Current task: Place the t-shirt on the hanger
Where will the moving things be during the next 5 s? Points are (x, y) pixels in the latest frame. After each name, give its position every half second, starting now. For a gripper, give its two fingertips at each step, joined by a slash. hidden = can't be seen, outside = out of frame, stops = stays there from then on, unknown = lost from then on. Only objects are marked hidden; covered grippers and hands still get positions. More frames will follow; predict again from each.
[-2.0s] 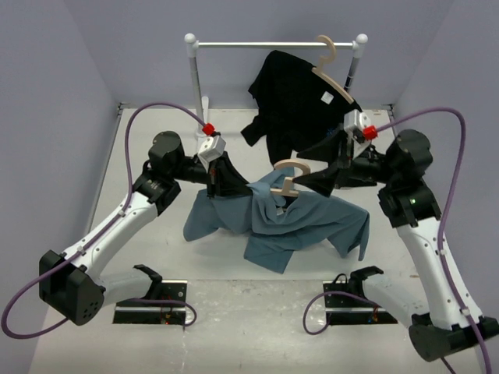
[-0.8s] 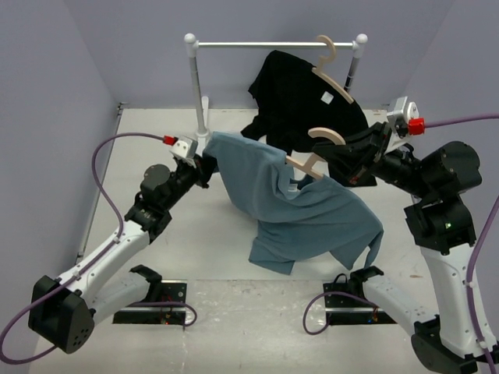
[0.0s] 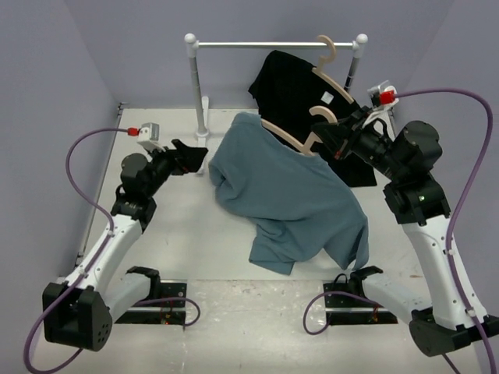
blue t-shirt: (287, 195) (276, 182) (274, 177) (279, 184) (278, 178) (271, 158) (267, 145) (265, 142) (264, 144) (268, 151) (289, 169)
wooden hanger: (308, 142) (295, 124) (293, 119) (297, 123) (294, 112) (282, 89) (277, 75) (274, 73) (273, 77) (278, 90) (290, 104)
robot's left gripper: (187, 150)/(207, 150) (302, 209)/(317, 231) (319, 219)/(319, 219) (319, 249)/(319, 249) (286, 241)/(310, 261) (207, 223)/(235, 232) (196, 221)/(225, 233) (200, 222)/(228, 233) (211, 224)/(239, 237) (208, 215)/(236, 225) (247, 120)/(266, 124)
robot's right gripper: (314, 125)/(315, 124) (297, 103)/(298, 103) (302, 100)/(303, 100) (301, 95)/(303, 95) (298, 87)/(300, 87) (284, 65)/(285, 65) (280, 43)/(281, 42) (273, 48)/(274, 48) (271, 58)/(272, 58) (272, 65)/(273, 65) (296, 72)/(297, 72)

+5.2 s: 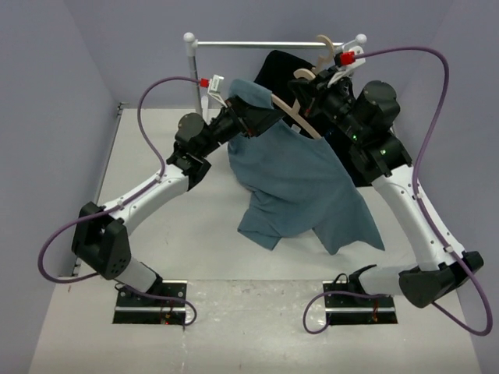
blue t-shirt: (299, 178) (287, 174) (282, 171) (279, 172) (279, 172) (277, 159) (263, 145) stops
wooden hanger: (296, 109) (289, 116) (288, 116) (290, 123) (290, 124) (288, 91) (274, 74) (272, 73) stops
robot's left gripper: (274, 113)/(283, 113) (280, 113)/(283, 106) (278, 108)/(279, 106) (282, 114)/(282, 112) (279, 117)/(283, 106) (231, 111)/(240, 100) (153, 158)/(173, 163) (158, 189)/(186, 194) (156, 188)/(184, 191) (140, 191)/(171, 185) (136, 193)/(167, 186)
robot's right gripper: (291, 82)/(291, 82) (278, 92)/(279, 91) (275, 94)/(283, 90) (281, 118)/(282, 117) (281, 119)/(282, 118) (284, 81)/(284, 81) (272, 69)/(273, 69) (267, 66)/(268, 66) (251, 90)/(275, 86) (334, 139)/(367, 141) (343, 182)/(374, 188)

